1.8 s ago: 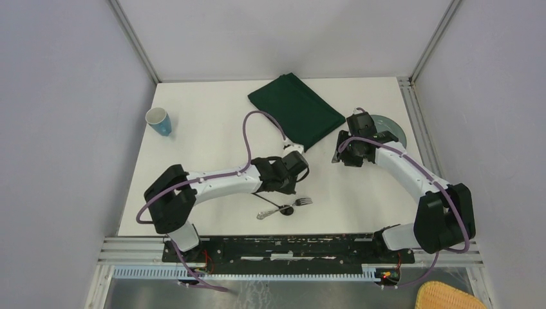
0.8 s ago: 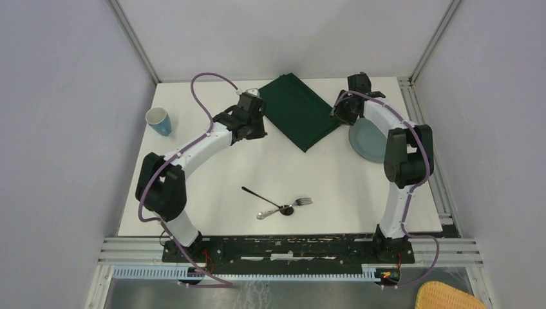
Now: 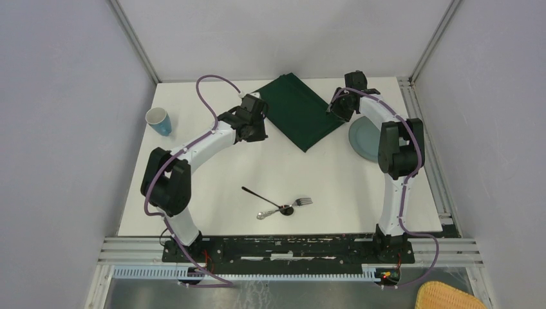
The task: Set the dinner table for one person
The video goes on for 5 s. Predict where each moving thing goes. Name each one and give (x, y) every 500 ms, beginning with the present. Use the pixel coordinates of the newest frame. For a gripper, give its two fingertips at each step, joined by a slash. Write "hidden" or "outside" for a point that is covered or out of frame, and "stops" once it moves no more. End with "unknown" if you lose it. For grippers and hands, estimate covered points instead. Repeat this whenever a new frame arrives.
robot's left gripper: (262, 138)/(263, 138) (263, 138)/(264, 138) (263, 138)/(263, 138) (263, 139)/(263, 139) (263, 139)/(263, 139) (263, 139)/(263, 139) (263, 139)/(263, 139) (263, 139)/(263, 139) (263, 140)/(263, 140) (259, 131)/(259, 131) (252, 121)/(253, 121)
robot's right gripper: (327, 114)/(336, 119) (329, 115)/(339, 120) (330, 117)/(339, 121) (330, 120)/(339, 125) (329, 116)/(337, 121) (329, 115)/(338, 119) (329, 110)/(338, 114) (328, 116)/(333, 119) (329, 118)/(329, 118) (320, 115)/(320, 115) (319, 119)/(319, 119)

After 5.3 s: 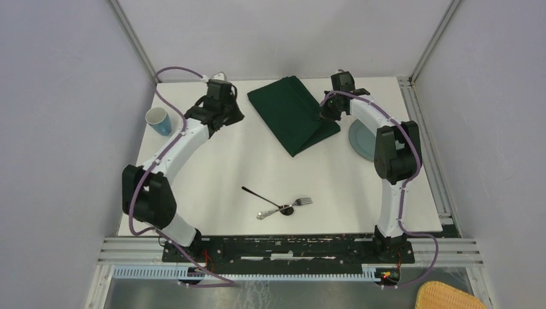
dark green cloth placemat: (293, 114) (291, 117) (286, 126) (279, 139) (269, 146) (258, 153) (257, 158) stops
robot's left gripper: (238, 116)/(241, 115) (227, 114)/(230, 112) (225, 113)/(228, 112) (211, 109)/(214, 108) (207, 109)/(210, 107) (207, 109)/(210, 107) (209, 109)/(211, 108) (216, 111)/(218, 110) stops
robot's right gripper: (319, 119)/(319, 119) (307, 118)/(307, 118) (273, 120)/(273, 120) (246, 145)/(246, 145) (237, 182)/(237, 182) (239, 195)/(241, 193) (243, 179)/(249, 176) (268, 151)/(270, 150) (263, 140)/(263, 140) (261, 144)/(261, 144) (261, 136)/(261, 136)

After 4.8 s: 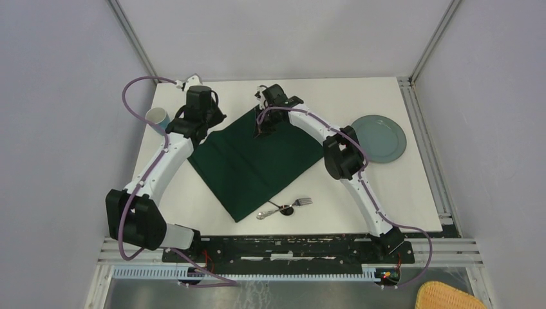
dark green cloth placemat: (257, 158) (258, 156) (271, 145) (286, 137) (290, 135) stops
robot's left gripper: (220, 113)/(220, 112) (218, 113)/(218, 113) (216, 115)/(217, 115) (216, 115)/(216, 114) (216, 116)/(216, 115) (221, 127)/(224, 125) (228, 130)/(228, 130) (213, 105)/(215, 104) (207, 99)/(210, 97) (211, 103)/(214, 100) (211, 111)/(215, 108)
robot's right gripper: (255, 137)/(255, 137) (277, 126)/(277, 126) (293, 119)/(293, 119) (311, 115)/(311, 115) (315, 114)/(315, 114) (303, 119)/(305, 119) (299, 124)/(300, 125) (268, 126)/(270, 126) (259, 144)/(261, 143) (256, 144)/(260, 143) (252, 153)/(255, 151)

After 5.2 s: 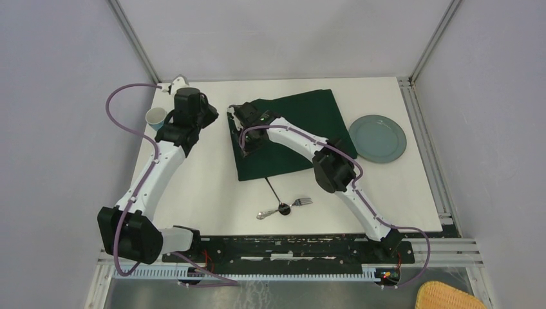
dark green cloth placemat: (290, 135) (290, 135) (290, 137) (289, 138) (289, 140) (287, 145) (285, 148) stops
robot's right gripper: (243, 156)/(246, 154) (236, 154)/(241, 152) (236, 156)/(241, 154) (238, 159)/(238, 159) (241, 169)/(241, 169) (241, 174)/(241, 174) (239, 186)/(242, 184) (243, 173)/(247, 171) (262, 163)/(262, 163) (256, 176)/(256, 176) (249, 179)/(249, 179)

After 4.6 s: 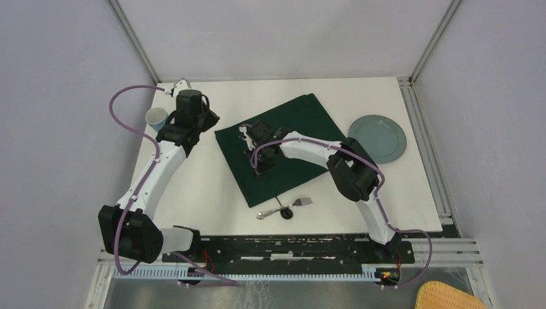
dark green cloth placemat: (285, 149) (281, 146) (282, 141) (287, 135) (289, 132) (289, 132) (289, 132) (289, 132) (287, 131) (285, 131) (283, 134)
robot's left gripper: (213, 116)/(215, 115) (213, 116)/(215, 115) (212, 116)/(213, 115) (211, 116)/(214, 114) (218, 115)/(218, 115) (240, 140)/(240, 140) (254, 137)/(254, 137) (258, 135)/(258, 135) (253, 138)/(253, 138) (247, 138)/(247, 138) (246, 139)/(246, 139)
robot's right gripper: (255, 178)/(255, 178) (244, 175)/(244, 175) (236, 163)/(236, 163) (244, 148)/(245, 148) (258, 138)/(258, 138) (296, 144)/(296, 144) (312, 141)/(312, 141) (323, 143)/(323, 143) (321, 141)/(321, 141) (317, 141)/(317, 141) (316, 146)/(316, 146)

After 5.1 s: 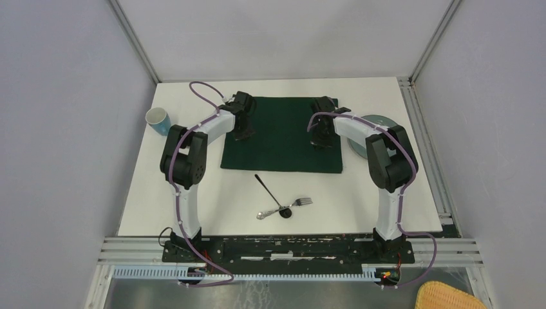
robot's left gripper: (246, 139)/(246, 139) (246, 140)/(246, 140) (245, 143)/(245, 143) (244, 145)/(244, 145) (244, 146)/(244, 146) (240, 143)/(244, 141) (248, 116)/(251, 115) (281, 115)/(284, 115) (289, 116)/(293, 116) (294, 120)/(297, 120) (293, 122)/(296, 123)
robot's right gripper: (316, 148)/(316, 148) (316, 150)/(316, 150) (316, 150)/(316, 150) (316, 149)/(316, 149) (317, 149)/(317, 149) (315, 146)/(319, 146) (323, 117)/(328, 118) (350, 140)/(360, 145) (367, 152)/(381, 164) (372, 159)/(384, 171) (380, 155)/(380, 155)

